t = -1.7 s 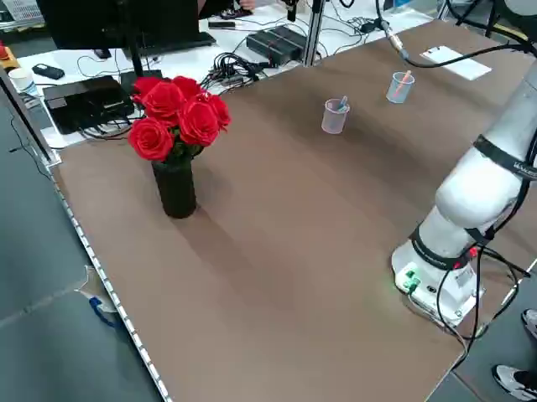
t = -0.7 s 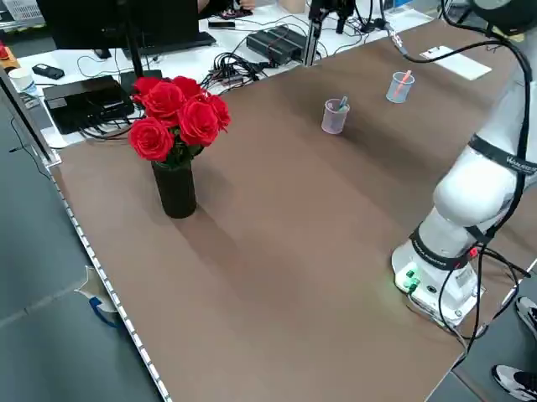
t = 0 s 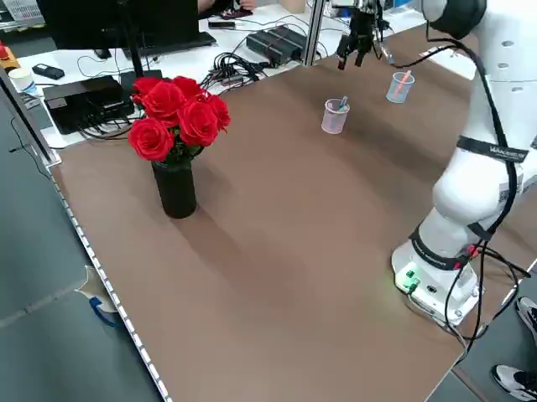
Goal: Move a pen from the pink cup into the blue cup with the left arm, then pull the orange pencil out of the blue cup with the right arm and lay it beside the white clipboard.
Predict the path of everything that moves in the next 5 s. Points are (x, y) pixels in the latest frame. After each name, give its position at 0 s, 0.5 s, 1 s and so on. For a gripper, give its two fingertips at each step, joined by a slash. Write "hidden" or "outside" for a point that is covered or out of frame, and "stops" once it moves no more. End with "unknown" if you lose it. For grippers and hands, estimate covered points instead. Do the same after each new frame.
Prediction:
robot's left gripper: (357, 66)/(342, 69) (360, 84)/(346, 87) (353, 91)/(343, 93) (350, 97)/(341, 98) (349, 101)/(342, 101) (348, 101)/(342, 102) (345, 101)/(342, 101) (345, 100)/(340, 100) (344, 98)/(340, 99) stops

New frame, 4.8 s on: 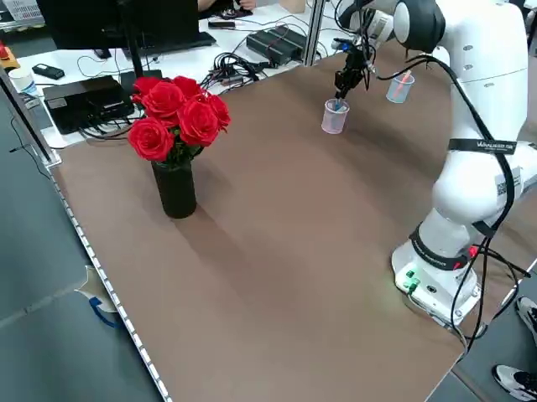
blue pen: (336, 109) (336, 106) (335, 103) (354, 84) (386, 54) (393, 60) (400, 66) (401, 76) (398, 89) stops
robot's left gripper: (341, 97)/(337, 97) (340, 99)/(336, 99) (338, 97)/(335, 97) (346, 62)/(343, 63) (388, 35)/(386, 37) (399, 36)/(397, 39) (403, 45)/(401, 48) (411, 61)/(408, 66) (408, 44)/(400, 57) (383, 23)/(375, 33) (352, 6)/(337, 16)

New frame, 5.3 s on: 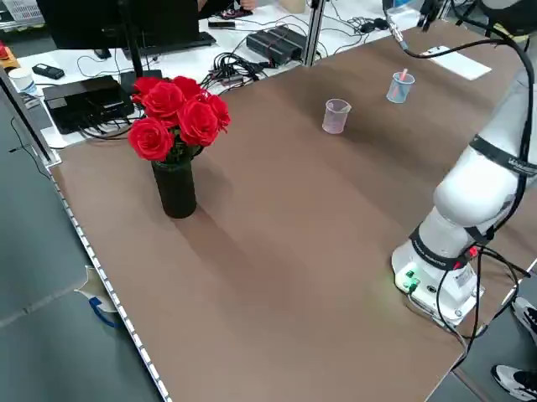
orange pencil: (400, 82) (400, 82) (400, 82) (400, 82) (400, 82) (401, 81) (402, 78) (405, 73) (411, 67) (429, 59) (447, 52)
robot's left gripper: outside/(317, 6) (331, 0)/(308, 9) (329, 8)/(307, 18) (323, 13)/(300, 21) (325, 18)/(299, 24) (326, 19)/(301, 25) (326, 16)/(301, 22) (325, 16)/(300, 22) (322, 16)/(298, 22) (319, 14)/(295, 20) (319, 12)/(295, 18)
robot's right gripper: (425, 30)/(420, 26) (411, 60)/(405, 57) (410, 70)/(405, 68) (409, 71)/(405, 69) (407, 71)/(404, 70) (406, 71)/(404, 70) (405, 71)/(404, 71) (406, 70)/(405, 69) (414, 53)/(413, 52) (433, 25)/(432, 25) (460, 20)/(459, 20)

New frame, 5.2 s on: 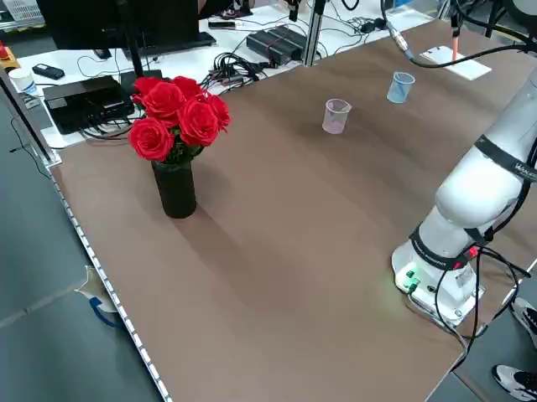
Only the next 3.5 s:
orange pencil: (455, 49) (448, 56) (442, 63) (436, 69) (433, 70) stops
robot's right gripper: (456, 37)/(454, 37) (445, 54)/(444, 55) (433, 58)/(432, 58) (426, 59)/(425, 60) (420, 62)/(419, 63) (425, 47)/(419, 50) outside outside

